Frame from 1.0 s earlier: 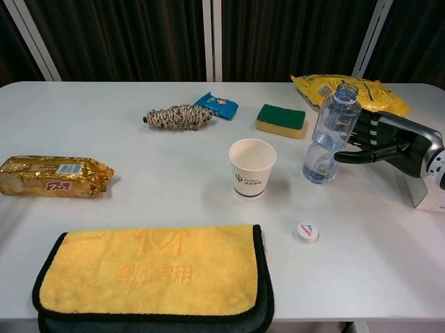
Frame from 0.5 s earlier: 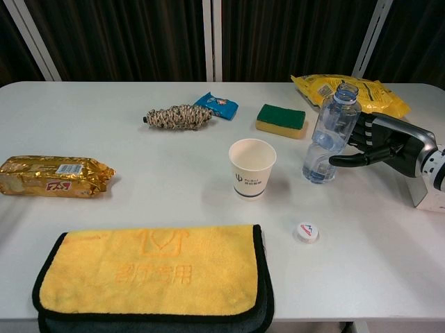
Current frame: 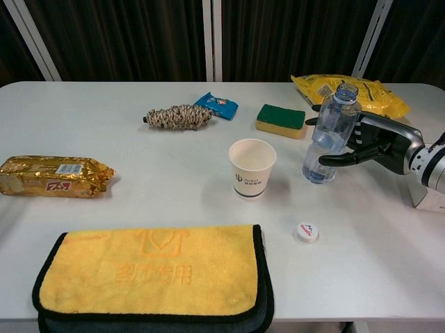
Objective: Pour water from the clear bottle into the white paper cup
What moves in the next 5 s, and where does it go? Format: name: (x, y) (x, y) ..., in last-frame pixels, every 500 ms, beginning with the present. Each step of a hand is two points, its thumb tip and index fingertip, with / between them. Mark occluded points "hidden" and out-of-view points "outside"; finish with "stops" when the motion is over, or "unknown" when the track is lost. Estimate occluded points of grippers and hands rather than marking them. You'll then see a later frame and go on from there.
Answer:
clear plastic bottle: (332, 135) (334, 136) (340, 136) (350, 120) (346, 109) (329, 107) (314, 111) (306, 114) (301, 115) (296, 115) (293, 114)
black and silver robot hand: (319, 160)/(312, 108) (313, 152)/(304, 120) (310, 144)/(306, 140) (318, 126)/(321, 127) (313, 121)/(320, 114) (303, 124)/(308, 109) (294, 130)/(294, 108) (292, 135)/(286, 107) (291, 135)/(282, 107) (288, 134)/(278, 105) (286, 132)/(276, 102)

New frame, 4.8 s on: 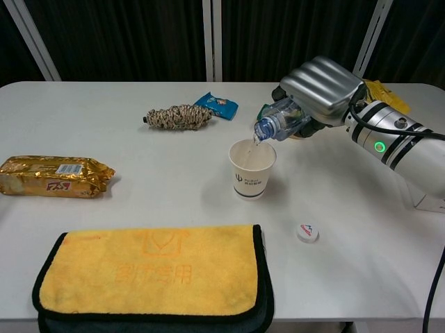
clear plastic bottle: (293, 115) (293, 113) (293, 112) (293, 115) (302, 109) (324, 100) (338, 110) (331, 128) (329, 133) stops
black and silver robot hand: (286, 133)/(275, 103) (286, 130)/(276, 101) (287, 129)/(276, 100) (287, 133)/(277, 104) (285, 127)/(284, 106) (294, 112)/(300, 107) (306, 111)/(311, 118) (301, 130)/(306, 135) (303, 144)/(305, 114) (362, 161)/(363, 94) (438, 178)/(439, 91)

